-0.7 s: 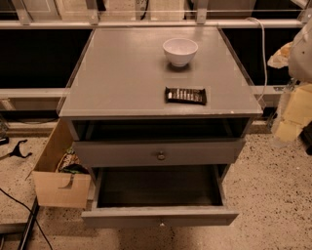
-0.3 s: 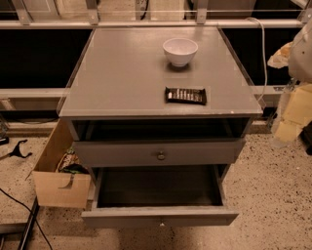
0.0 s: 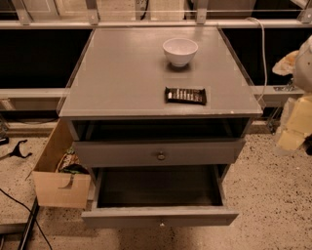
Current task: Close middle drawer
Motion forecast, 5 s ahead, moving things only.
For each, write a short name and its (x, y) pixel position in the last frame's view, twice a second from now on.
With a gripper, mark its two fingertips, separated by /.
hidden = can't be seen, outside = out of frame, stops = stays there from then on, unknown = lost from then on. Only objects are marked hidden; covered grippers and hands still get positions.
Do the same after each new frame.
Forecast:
robot gripper with yellow fingers: (278, 152)/(273, 71) (264, 157)/(265, 116) (251, 170)/(253, 152) (238, 188)/(240, 180) (225, 207)/(225, 200) (224, 209)/(225, 202) (223, 217)/(224, 211) (220, 229)/(222, 223) (217, 236)/(219, 230) (215, 239)/(217, 233) (210, 237)/(211, 231)

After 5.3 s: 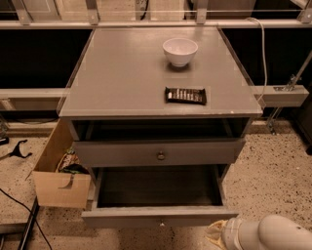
grey drawer with round knob: (159, 193) (159, 193) (159, 193) (159, 193) (159, 190) (159, 187) (159, 181) (159, 176) (159, 176) (159, 171) (159, 168)
robot gripper with yellow fingers: (205, 236)/(207, 230) (199, 233)/(200, 227) (195, 229)/(196, 225) (192, 226)/(194, 222) (189, 222)/(191, 218) (186, 217)/(188, 213) (181, 209)/(183, 206) (179, 205)/(181, 201) (178, 204)/(180, 199) (175, 196)/(177, 192) (175, 193)/(177, 188)

